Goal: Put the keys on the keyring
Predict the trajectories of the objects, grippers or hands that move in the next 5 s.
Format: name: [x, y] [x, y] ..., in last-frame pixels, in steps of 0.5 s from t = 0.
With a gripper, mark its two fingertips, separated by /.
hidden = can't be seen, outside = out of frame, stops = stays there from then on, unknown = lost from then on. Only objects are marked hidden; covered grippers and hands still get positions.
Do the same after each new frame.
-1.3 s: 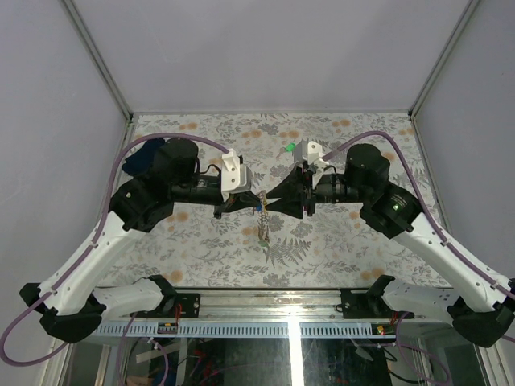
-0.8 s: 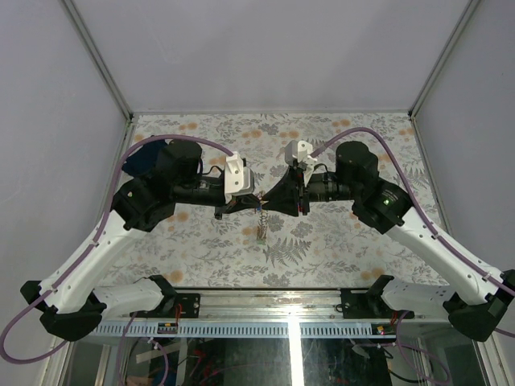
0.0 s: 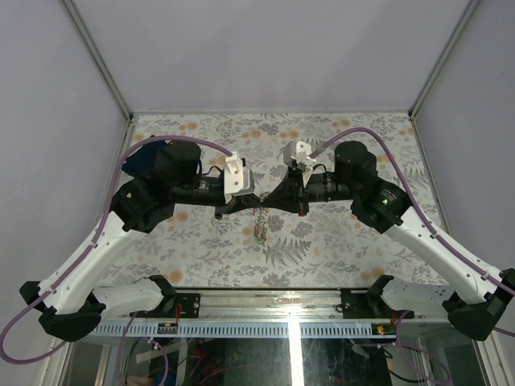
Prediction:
large keyring with tagged keys: [261, 217] [265, 219] [269, 222] [272, 223] [270, 222] [270, 221] stops
robot's left gripper: [261, 203]/[261, 204] [257, 203]/[257, 211] [262, 201]/[262, 210] [265, 205]/[265, 211] [267, 207]/[267, 209] [267, 208]/[267, 208] [267, 207]/[267, 207] [266, 203]/[266, 208] [265, 197]/[265, 209] [272, 197]/[271, 205] [272, 198]/[272, 206]
robot's right gripper: [262, 203]/[262, 203] [273, 206]/[273, 206] [272, 207]/[272, 207] [272, 206]/[272, 206] [272, 206]/[272, 206] [272, 206]/[272, 206] [273, 202]/[273, 202] [273, 196]/[273, 196] [272, 202]/[272, 202] stops

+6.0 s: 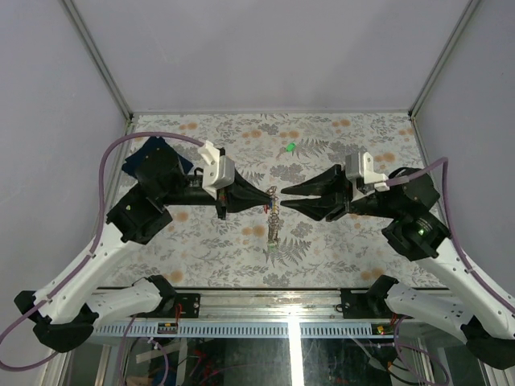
large keyring with tagged keys: [273, 216] [269, 217] [265, 218] [262, 218] [262, 215] [267, 223] [268, 223] [268, 222] [269, 222] [269, 216] [271, 214]
robot's left gripper: [272, 199]/[272, 199] [263, 201]/[263, 202] [261, 204]/[261, 204] [261, 205]/[261, 205] [257, 202]/[257, 211] [259, 202]/[259, 211] [261, 204]/[261, 209] [263, 210]/[263, 210] [264, 207]/[264, 207] [263, 204]/[263, 204] [266, 203]/[266, 206]
robot's right gripper: [281, 200]/[282, 190] [272, 203]/[272, 195] [263, 207]/[264, 199] [263, 205]/[263, 204] [264, 202]/[264, 202] [269, 203]/[269, 203] [269, 205]/[269, 205] [269, 204]/[269, 204] [270, 203]/[270, 203] [272, 197]/[272, 197] [273, 192]/[273, 192]

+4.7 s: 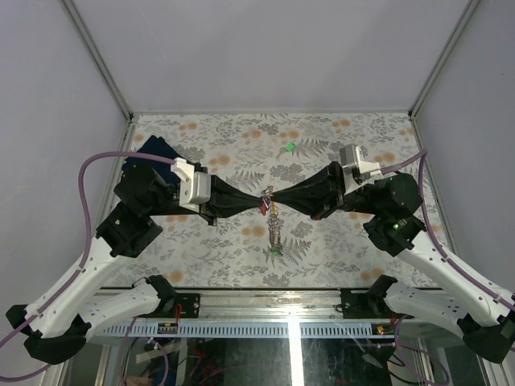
large keyring with tagged keys: [272, 219] [270, 210] [270, 215] [276, 219] [276, 219] [273, 216] [273, 216] [271, 214] [263, 217] [259, 219] [262, 222]
robot's left gripper: [264, 204]/[264, 204] [262, 196]/[262, 204] [262, 186]/[263, 200] [268, 192]/[268, 202] [272, 197]/[272, 204] [274, 198]/[274, 204] [274, 200]/[274, 201] [273, 194]/[273, 195] [259, 205]/[259, 206] [259, 208]/[259, 208] [259, 211]/[259, 211]
robot's right gripper: [272, 195]/[272, 195] [274, 192]/[274, 192] [275, 196]/[275, 196] [277, 197]/[277, 197] [278, 196]/[278, 196] [276, 196]/[276, 196] [275, 196]/[275, 196] [282, 198]/[283, 189] [274, 205]/[275, 196] [264, 212]/[264, 203] [263, 213]/[263, 204]

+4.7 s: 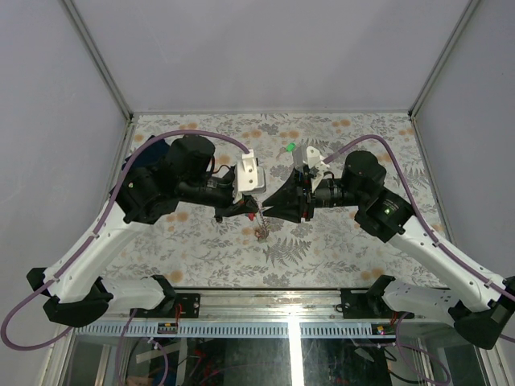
large keyring with tagged keys: [260, 219] [264, 224] [259, 225] [259, 222] [263, 223] [268, 221] [267, 219] [267, 219] [271, 220] [272, 222] [271, 217]
robot's right gripper: [263, 213]/[263, 204] [263, 212]/[262, 204] [262, 210]/[262, 208] [262, 210]/[262, 209] [263, 208]/[263, 208] [269, 200]/[269, 200] [269, 202]/[269, 202] [271, 202]/[271, 202] [273, 203]/[273, 203] [275, 198]/[275, 198] [275, 191]/[275, 191]

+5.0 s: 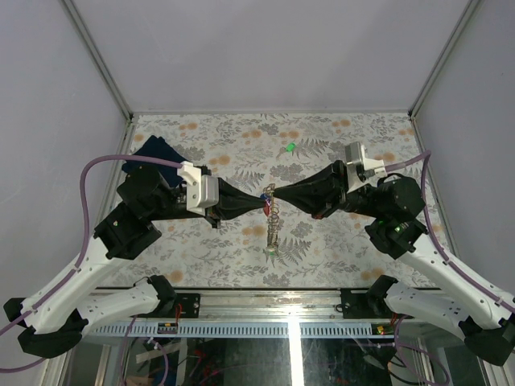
large keyring with tagged keys: [271, 217] [271, 208] [275, 211] [277, 223] [277, 219] [276, 227] [276, 228] [276, 226] [275, 224] [275, 222] [278, 209]
robot's left gripper: [268, 205]/[268, 205] [267, 201]/[267, 201] [265, 196]/[266, 205] [274, 198]/[275, 210] [278, 206]/[278, 214] [279, 209]/[279, 209] [278, 210]/[278, 210] [277, 212]/[277, 212] [279, 205]/[279, 205] [278, 201]/[278, 201] [279, 196]/[279, 196]
robot's right gripper: [275, 190]/[275, 190] [273, 189]/[273, 189] [278, 194]/[278, 194] [280, 201]/[280, 201] [280, 203]/[280, 203] [280, 206]/[280, 206] [293, 209]/[294, 199] [291, 222]/[292, 211] [293, 209]/[296, 199] stops

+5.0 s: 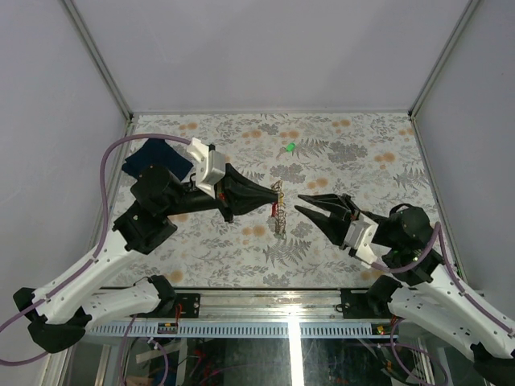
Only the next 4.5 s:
large keyring with tagged keys: [278, 208] [278, 202] [278, 209] [278, 200] [278, 205] [278, 202] [279, 202] [282, 198] stops
robot's left gripper: [279, 195]/[279, 195] [279, 185]/[279, 185] [279, 184]/[279, 184] [280, 184]/[280, 184] [280, 183]/[280, 183] [281, 182]/[281, 182] [281, 179]/[281, 179] [284, 175]/[284, 175] [286, 178]/[286, 178] [287, 179]/[287, 179]
robot's right gripper: [295, 205]/[298, 196] [290, 195]/[294, 187] [285, 193]/[288, 185] [280, 197]/[284, 189] [280, 198]/[283, 190] [281, 198]/[283, 191] [290, 201]/[292, 194] [289, 202]/[289, 195] [290, 202]/[289, 193] [294, 200]/[292, 191]

